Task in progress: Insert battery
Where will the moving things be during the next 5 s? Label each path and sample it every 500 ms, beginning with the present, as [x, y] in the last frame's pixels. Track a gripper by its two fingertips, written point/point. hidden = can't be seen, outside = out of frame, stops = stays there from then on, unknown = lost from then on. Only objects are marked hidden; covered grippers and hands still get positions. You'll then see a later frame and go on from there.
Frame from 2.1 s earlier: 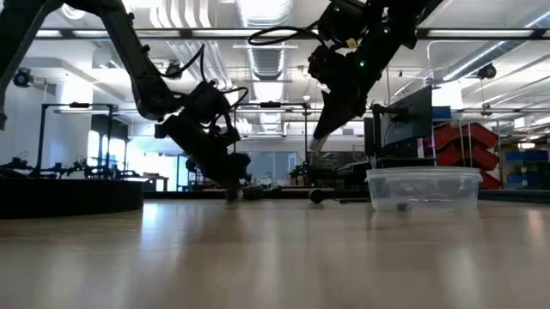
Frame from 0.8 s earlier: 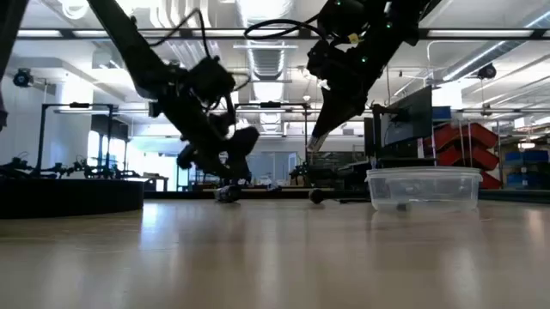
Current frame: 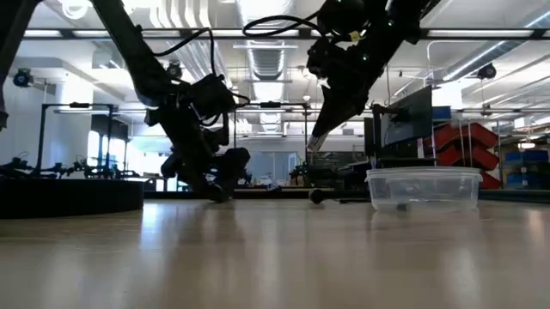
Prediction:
black flashlight: [220, 194] [220, 193] [228, 188] [239, 146] [239, 98] [230, 86] [230, 84] [233, 77] [235, 73] [236, 68] [235, 62]
cylindrical battery holder: [318, 139] [319, 140] [327, 150] [309, 130] [292, 87] [288, 64] [277, 51] [276, 42] [277, 38] [278, 35] [283, 36]
left gripper: [216, 201]/[229, 197] [220, 200]/[231, 197] [229, 195]/[235, 190] [237, 159]/[237, 149] [240, 119]/[236, 109] [234, 110]/[229, 99] [232, 107]/[228, 96] [235, 101]/[230, 91] [238, 97]/[232, 87] [240, 92]/[234, 83] [239, 86]/[233, 77]
right gripper: [314, 136]/[320, 135] [314, 137]/[320, 136] [322, 147]/[328, 146] [306, 126]/[313, 125] [288, 78]/[296, 81] [285, 55]/[292, 60] [275, 42]/[282, 48] [273, 31]/[280, 38] [274, 27]/[280, 34] [275, 24]/[282, 31] [280, 26]/[286, 32]

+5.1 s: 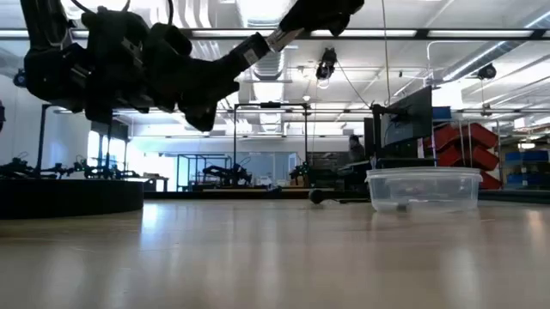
black flashlight: [235, 62] [235, 64] [234, 65] [232, 66] [233, 59] [233, 52] [233, 45] [231, 37] [228, 29] [225, 21] [226, 19]
cylindrical battery holder: [284, 36] [280, 29] [277, 32] [272, 32] [274, 27] [275, 22] [274, 15] [270, 7] hidden hidden hidden
left gripper: [239, 86]/[233, 76] [240, 88]/[234, 78] [238, 89]/[232, 80] [236, 89]/[230, 80] [237, 83]/[231, 73] [238, 76]/[232, 67] [238, 70]/[232, 60] [236, 62]/[230, 53] [235, 54]/[229, 45] [235, 46]/[227, 37] [235, 45]/[228, 37]
right gripper: [280, 27]/[287, 33] [278, 17]/[284, 24] [273, 21]/[280, 27] [270, 21]/[277, 27] [270, 16]/[277, 22] [271, 11]/[277, 18] [270, 7]/[277, 12] [269, 2]/[276, 5] outside outside outside

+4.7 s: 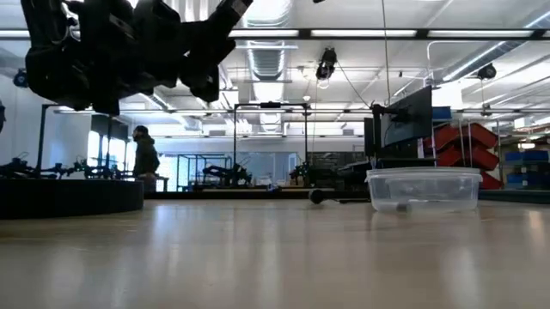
black flashlight: [223, 17] [228, 20] [227, 32] [220, 111] [213, 166] [203, 193] [201, 197] stops
cylindrical battery holder: hidden hidden [272, 7] [287, 56] [283, 121] [271, 122] [261, 108] [254, 97] [249, 88] [246, 86] [243, 90]
left gripper: [235, 43]/[227, 34] [236, 47]/[229, 38] [232, 59]/[226, 50] [221, 129]/[217, 119] [209, 176]/[210, 168] [215, 167]/[214, 159] [233, 127]/[231, 121] [245, 112]/[242, 106] [255, 104]/[251, 99] [255, 105]/[251, 99] [252, 112]/[249, 106]
right gripper: outside outside [274, 2]/[284, 8] [280, 46]/[289, 51] [275, 112]/[284, 115] [262, 115]/[274, 120] [252, 99]/[265, 107] [246, 89]/[259, 97] [242, 79]/[254, 88] [238, 75]/[254, 85] [237, 68]/[253, 80]

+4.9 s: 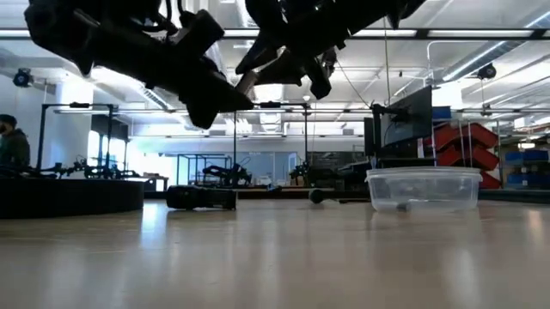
cylindrical battery holder: [244, 87] [238, 104] [237, 108] [236, 109] [235, 110] [233, 107] [231, 103] [242, 120] [283, 144] [319, 164] [331, 190]
left gripper: [253, 107]/[249, 101] [249, 130]/[247, 123] [249, 135]/[247, 129] [249, 136]/[248, 130] [249, 136]/[249, 130] [245, 134]/[245, 128] [224, 126]/[226, 120] [217, 132]/[218, 126] [249, 119]/[249, 110] [302, 139]/[303, 132] [260, 161]/[261, 155]
right gripper: [236, 72]/[254, 84] [242, 51]/[249, 65] [240, 62]/[245, 74] [235, 83]/[241, 90] [231, 99]/[238, 103] [230, 96]/[237, 101] [231, 90]/[238, 94] [243, 112]/[249, 116] [282, 137]/[288, 141] [319, 157]/[326, 159] [315, 158]/[323, 160]

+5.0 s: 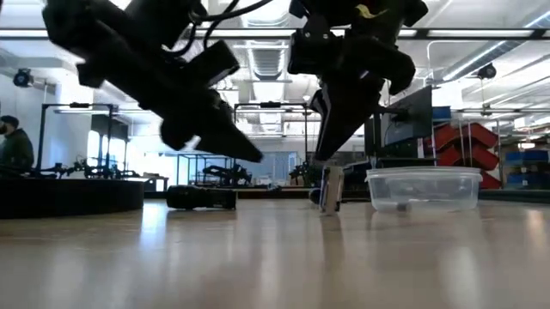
cylindrical battery holder: [331, 190] [331, 190] [331, 190] [331, 190] [331, 190] [326, 191] [318, 192] [319, 192] [320, 191] [309, 190] [295, 189]
left gripper: [260, 161]/[261, 155] [243, 150]/[245, 145] [290, 175]/[293, 168] [307, 185]/[309, 178] [315, 198]/[318, 190] [317, 211]/[323, 203] [315, 212]/[320, 204] [315, 211]/[320, 202] [315, 210]/[320, 201] [304, 208]/[309, 200] [289, 207]/[295, 199]
right gripper: [315, 158]/[323, 160] [316, 142]/[323, 145] [349, 171]/[355, 173] [352, 181]/[359, 183] [347, 189]/[355, 191] [341, 198]/[349, 200] [333, 196]/[340, 199] [319, 188]/[327, 191] [305, 180]/[313, 183] [306, 186]/[315, 190] [310, 195]/[322, 200]

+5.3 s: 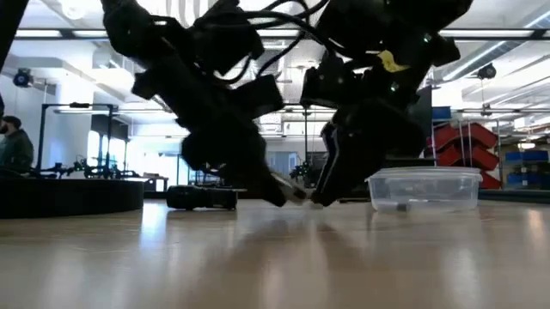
black flashlight: [201, 197] [201, 197] [201, 197] [223, 197] [213, 200] [207, 202] [205, 204] [216, 204] [220, 204] [219, 203] [216, 201]
cylindrical battery holder: [287, 188] [209, 154] [158, 142] [147, 148] [155, 158] [155, 178] [161, 180] [164, 180] [159, 175] [148, 168] [134, 157]
large black disc: [69, 198] [69, 198] [69, 198] [69, 198] [69, 198] [69, 198] [82, 199] stops
left gripper: [280, 206]/[286, 198] [205, 170]/[214, 164] [153, 158]/[163, 152] [142, 164]/[151, 158] [152, 175]/[160, 168] [162, 208]/[168, 199] [157, 203]/[170, 191] [159, 203]/[172, 191] [154, 198]/[167, 186] [144, 190]/[157, 179] [130, 180]/[143, 169]
right gripper: [313, 201]/[326, 206] [264, 188]/[270, 191] [208, 192]/[214, 194] [217, 202]/[234, 197] [227, 166]/[242, 166] [235, 191]/[242, 191] [240, 210]/[247, 214] [212, 178]/[250, 191] [205, 179]/[249, 190] [213, 201]/[245, 204] [217, 221]/[238, 215]

